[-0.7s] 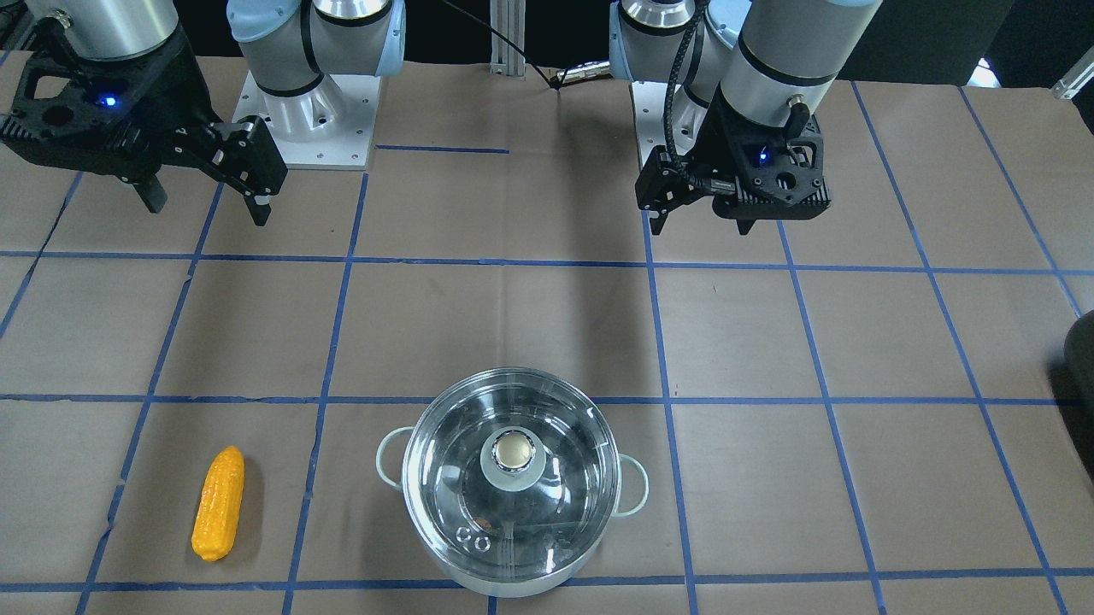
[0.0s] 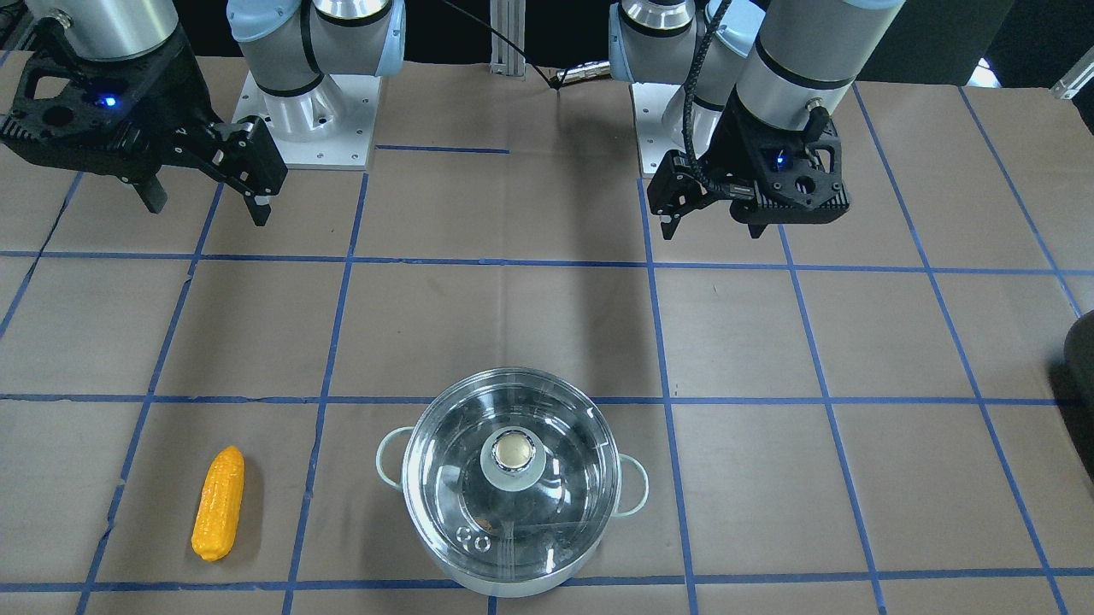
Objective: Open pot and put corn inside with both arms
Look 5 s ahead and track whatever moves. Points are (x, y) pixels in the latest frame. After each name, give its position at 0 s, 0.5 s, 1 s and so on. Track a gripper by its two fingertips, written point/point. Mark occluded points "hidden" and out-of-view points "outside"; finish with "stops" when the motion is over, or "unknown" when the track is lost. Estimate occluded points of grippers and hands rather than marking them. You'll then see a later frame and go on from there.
glass pot lid: (513, 473) (513, 473) (513, 473) (513, 473) (514, 474) (516, 475) (545, 461) (619, 471) (733, 503) (790, 519) (783, 518)
robot's left gripper: (747, 233)/(668, 234) (722, 277)/(633, 273) (601, 403)/(514, 394) (567, 453)/(487, 445) (564, 458)/(485, 450) (549, 457)/(496, 454) (548, 446)/(503, 444) (688, 446)/(642, 446) (818, 493)/(779, 494) (808, 500)/(773, 504) (825, 487)/(762, 494)
robot's right gripper: (261, 219)/(165, 207) (261, 219)/(165, 206) (261, 218)/(164, 206) (262, 219)/(165, 207) (261, 219)/(165, 206) (262, 219)/(166, 207) (262, 219)/(166, 206) (262, 219)/(166, 207) (231, 243)/(135, 236) (213, 375)/(126, 375) (251, 505)/(177, 510)

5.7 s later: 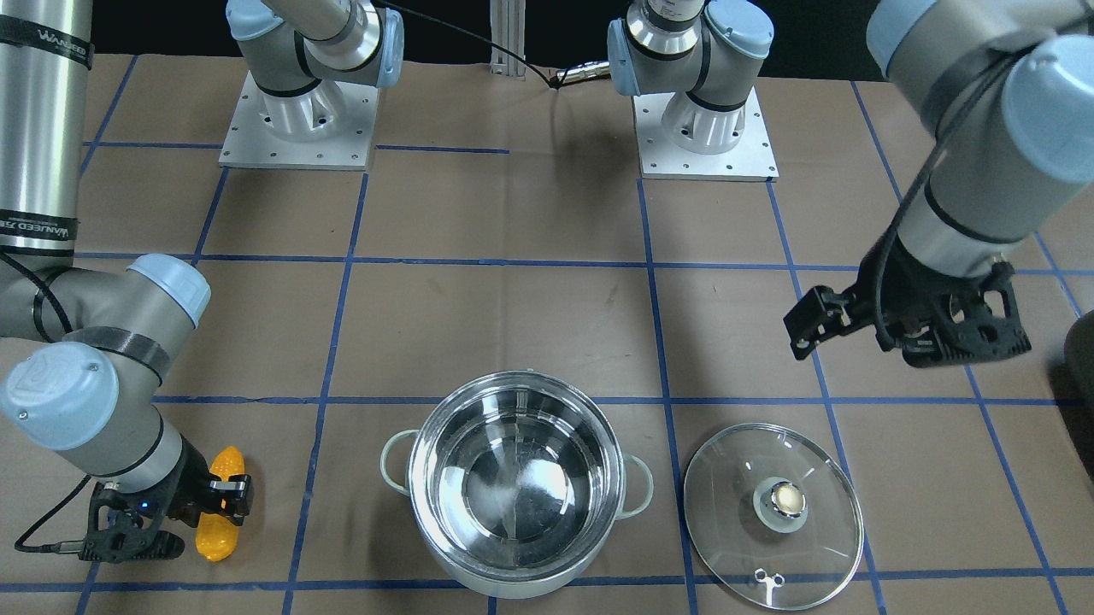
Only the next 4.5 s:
yellow corn cob: (221, 504) (212, 499) (239, 488) (418, 468) (465, 488) (511, 509) (505, 507) stops
robot's left gripper: (873, 350)/(795, 358) (847, 258)/(763, 259) (819, 257)/(740, 260) (809, 251)/(728, 253) stops
robot's right gripper: (243, 519)/(187, 521) (234, 513)/(204, 513) (256, 497)/(224, 497) (434, 473)/(401, 478) (521, 498)/(489, 501) (526, 516)/(496, 518) (531, 505)/(475, 509) (520, 423)/(433, 428) (356, 260)/(257, 252) (312, 189)/(218, 181)

